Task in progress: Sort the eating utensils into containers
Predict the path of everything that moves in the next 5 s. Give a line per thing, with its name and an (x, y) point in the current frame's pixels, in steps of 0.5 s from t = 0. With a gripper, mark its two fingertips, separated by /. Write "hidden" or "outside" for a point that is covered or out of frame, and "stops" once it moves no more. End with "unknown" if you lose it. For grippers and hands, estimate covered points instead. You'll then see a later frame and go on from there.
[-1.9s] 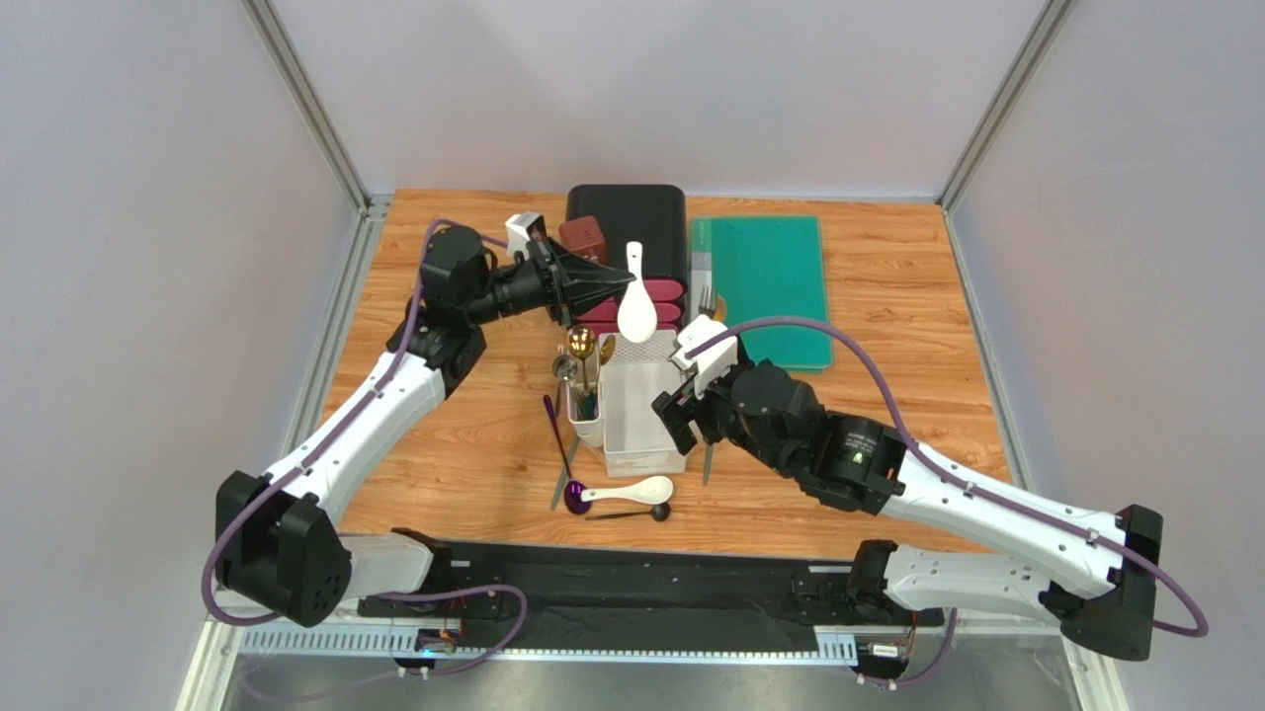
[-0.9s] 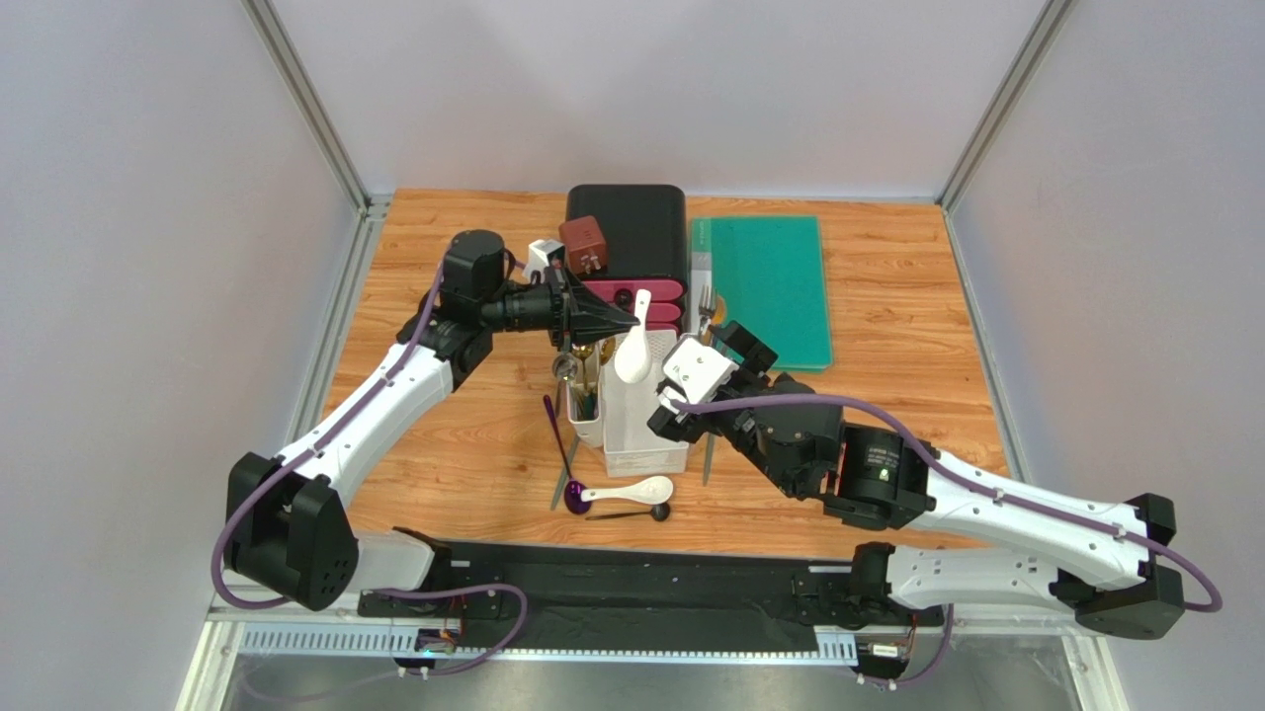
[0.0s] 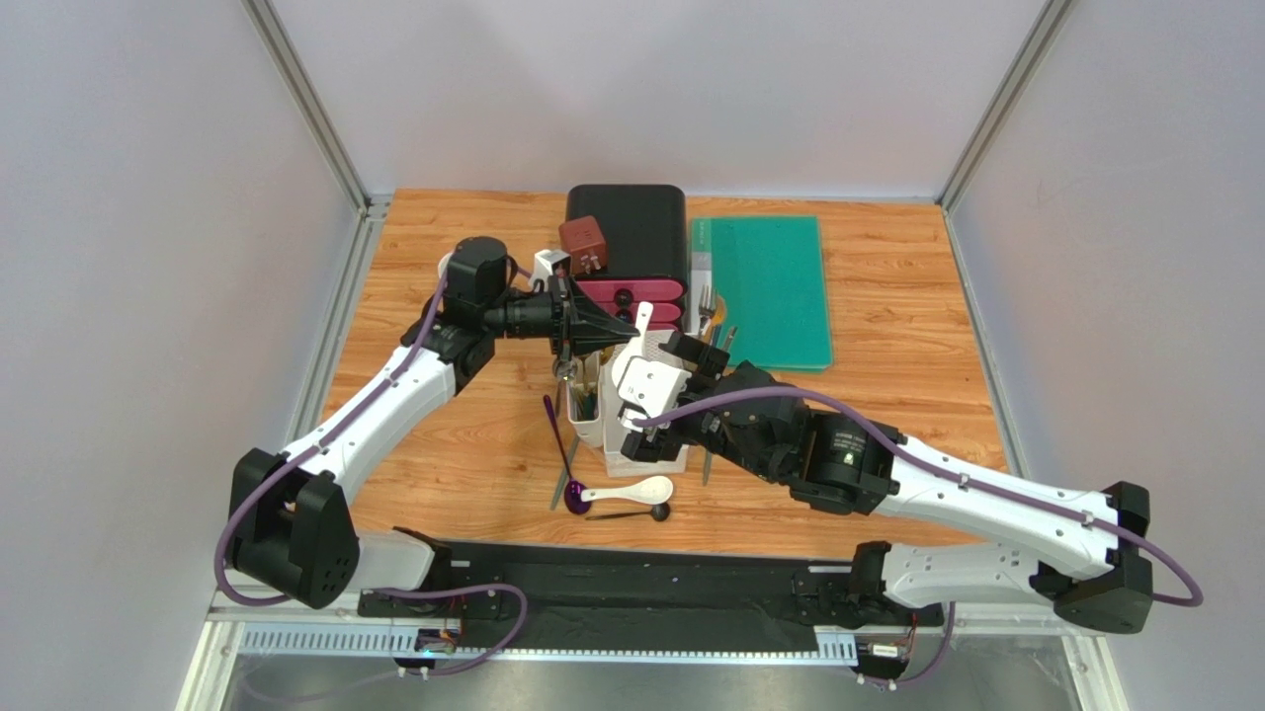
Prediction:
white ceramic spoon: (635, 352) (633, 356) (632, 356) (632, 357) (634, 384) (638, 408) stops
robot's left gripper: (638, 333)/(638, 333) (638, 339)/(638, 339) (638, 337)/(638, 337) (638, 335)/(638, 335) (637, 335)/(637, 335) (634, 338)/(634, 338) (605, 290)/(605, 289) (538, 340)/(547, 334) (517, 418)/(529, 410) (529, 447)/(541, 439) (547, 444)/(560, 438)
robot's right gripper: (632, 412)/(660, 348) (609, 398)/(634, 337) (609, 382)/(627, 341) (614, 372)/(629, 342) (620, 362)/(632, 338) (635, 349)/(635, 349) (635, 357)/(653, 334) (725, 315)/(766, 303) (756, 324)/(798, 321) (762, 333)/(803, 331) (763, 332)/(803, 330)

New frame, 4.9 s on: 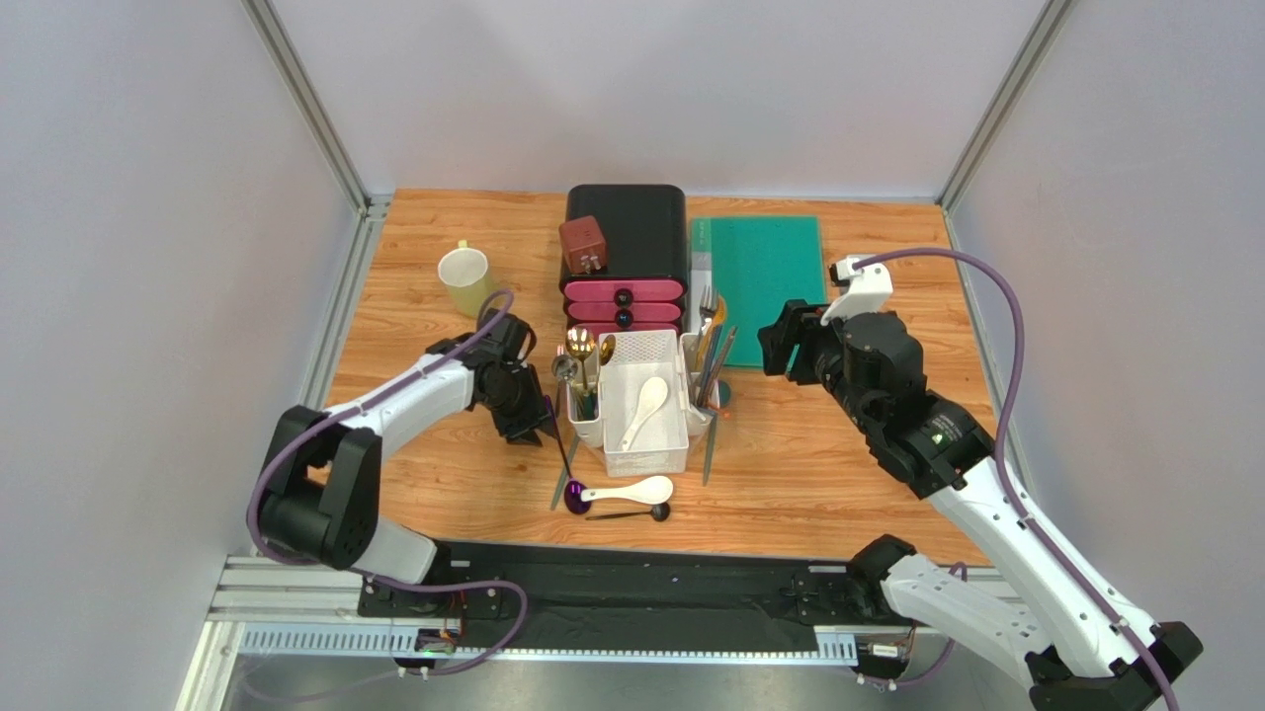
purple metal spoon: (565, 462) (565, 462) (560, 469) (541, 485) (515, 469) (521, 428) (537, 383) (602, 322) (640, 337) (654, 370) (657, 397)
robot's left gripper: (543, 442)/(556, 436) (549, 443)/(561, 439) (555, 440)/(559, 439) (533, 457)/(533, 457) (506, 437)/(506, 437) (494, 392)/(494, 392) (512, 361)/(512, 361) (593, 293)/(593, 293) (638, 306)/(638, 306) (657, 345)/(657, 345) (654, 361)/(654, 361)
robot's right gripper: (762, 332)/(803, 330) (767, 334)/(807, 333) (770, 332)/(810, 332) (771, 331)/(811, 332) (769, 337)/(808, 338) (767, 343)/(805, 343) (761, 362)/(799, 359) (758, 359)/(796, 356) (763, 357)/(801, 355) stops

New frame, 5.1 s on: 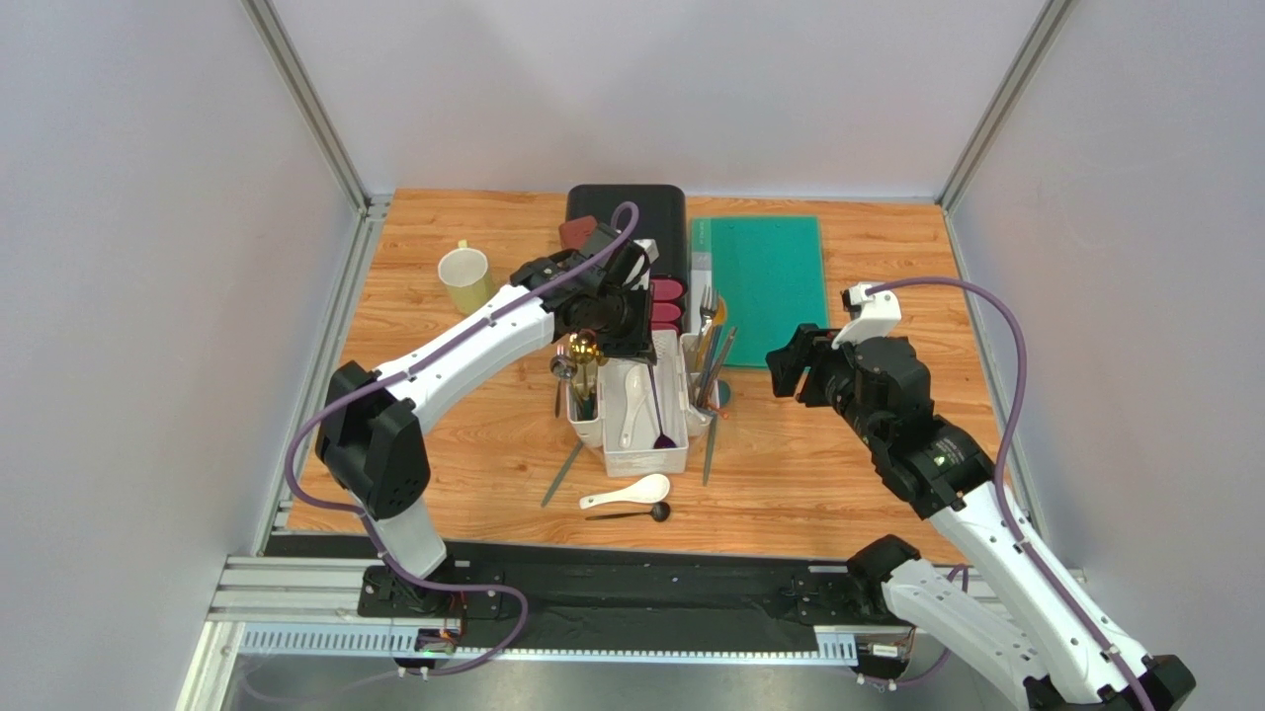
gold spoon: (585, 369) (556, 391) (559, 445) (559, 446) (560, 445) (565, 435) (567, 426) (567, 421) stops
robot's left gripper: (655, 361)/(655, 361) (608, 336)/(621, 337) (512, 341)/(532, 339) (484, 385)/(501, 380) (532, 418)/(544, 414) (549, 401)/(559, 397) (548, 384)/(564, 378) (526, 446)/(545, 441) (548, 456)/(565, 453) (555, 460)/(571, 457) (558, 463)/(571, 460)
robot's right gripper: (769, 356)/(808, 356) (769, 356)/(808, 356) (766, 358)/(804, 357) (767, 358)/(806, 358) (770, 372)/(790, 372) (745, 393)/(748, 393) (732, 394)/(747, 395) (759, 380)/(788, 383) (772, 380)/(801, 386) stops

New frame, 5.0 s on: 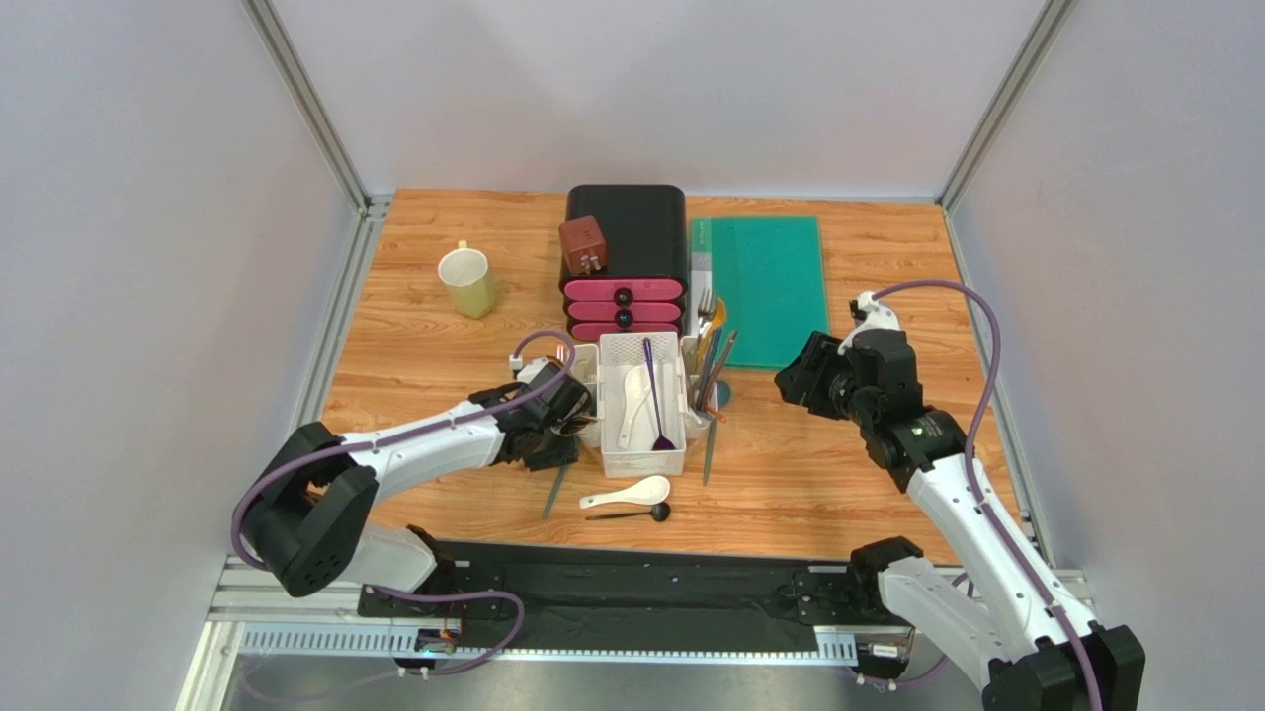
grey-green plastic knife: (559, 476) (557, 489) (555, 498) (553, 498) (553, 498) (555, 498) (566, 503) stops
gold spoon: (577, 421) (583, 424) (587, 427) (587, 427) (587, 427) (591, 427) (591, 427) (591, 427) (591, 427) (595, 428) (602, 429)
robot's left gripper: (558, 463)/(572, 460) (566, 463)/(566, 463) (536, 480)/(536, 480) (531, 475)/(540, 473) (545, 477)/(559, 475) (559, 470)/(565, 469) (555, 474)/(555, 474) (543, 471)/(548, 471) (553, 473)/(557, 473) (559, 475)/(573, 473) (556, 482)/(575, 481)

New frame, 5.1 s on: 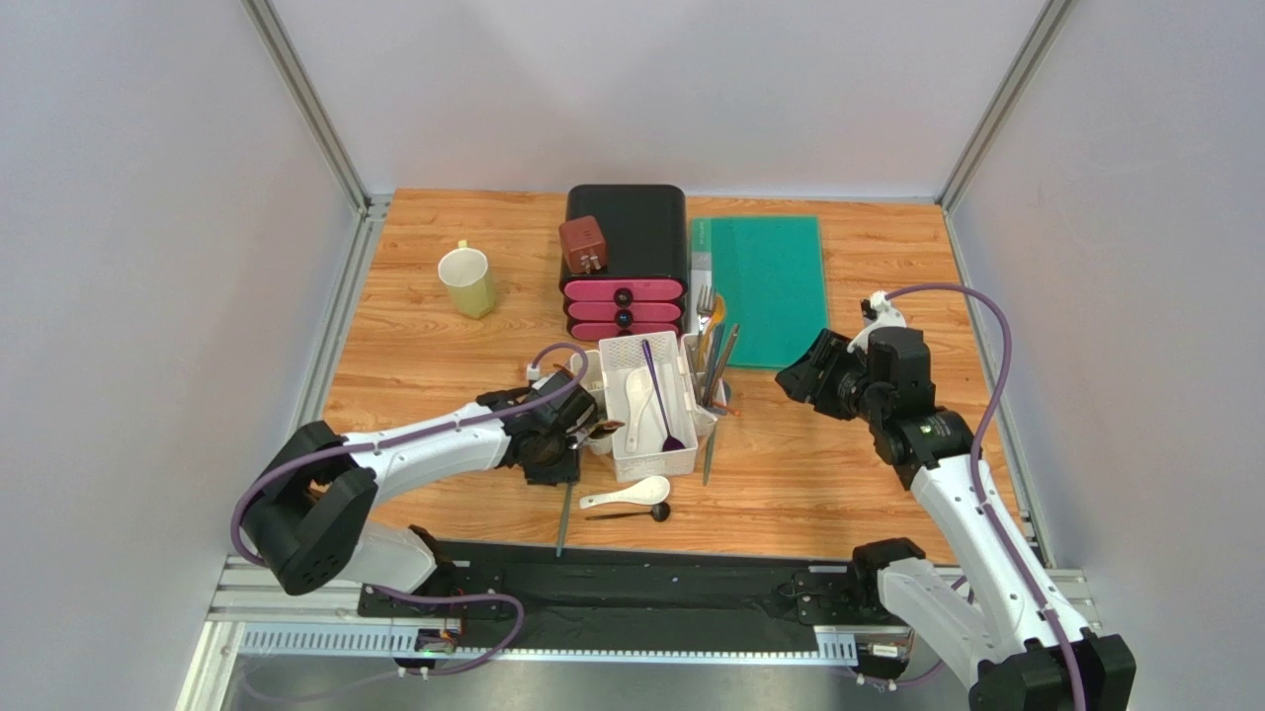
robot's left gripper: (558, 481)/(575, 480) (571, 478)/(571, 478) (547, 474)/(547, 474) (564, 482)/(564, 482) (561, 486)/(580, 486) (562, 490)/(577, 489) (552, 497)/(567, 495) (554, 499)/(565, 497) (574, 492)/(575, 492) (576, 498)/(576, 498) (542, 497)/(542, 497)

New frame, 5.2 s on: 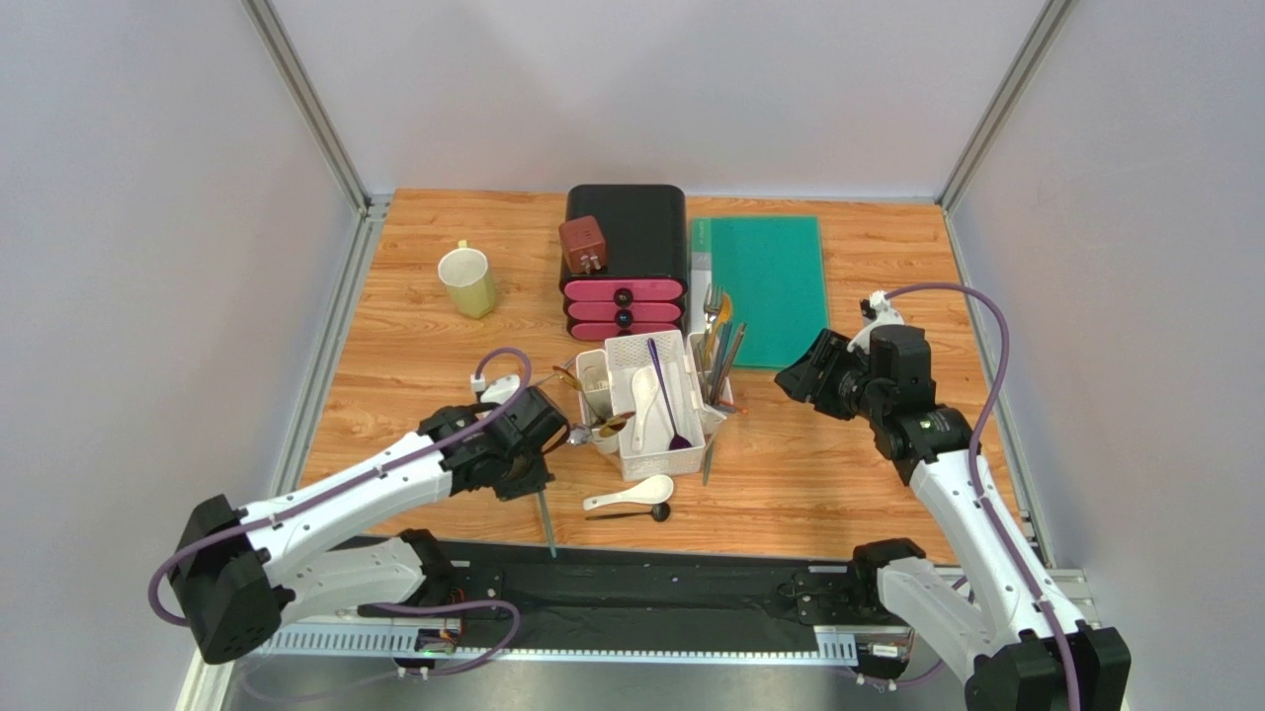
grey-green plastic knife: (544, 502) (520, 410) (545, 318) (673, 301) (772, 320) (787, 334) stops
robot's left gripper: (539, 485)/(539, 485) (520, 408)/(520, 408) (545, 319)/(545, 319) (579, 276)/(579, 276) (587, 295)/(587, 295) (581, 307)/(588, 307) (531, 328)/(538, 327) (511, 307)/(525, 303) (495, 287)/(507, 283) stops
robot's right gripper: (778, 378)/(802, 387) (777, 378)/(802, 387) (776, 379)/(800, 388) (775, 379)/(799, 389) (774, 381)/(798, 390) (778, 345)/(803, 361) (768, 302)/(779, 329) (762, 295)/(767, 324) (748, 307)/(748, 335) (763, 317)/(761, 344) (766, 326)/(765, 350)

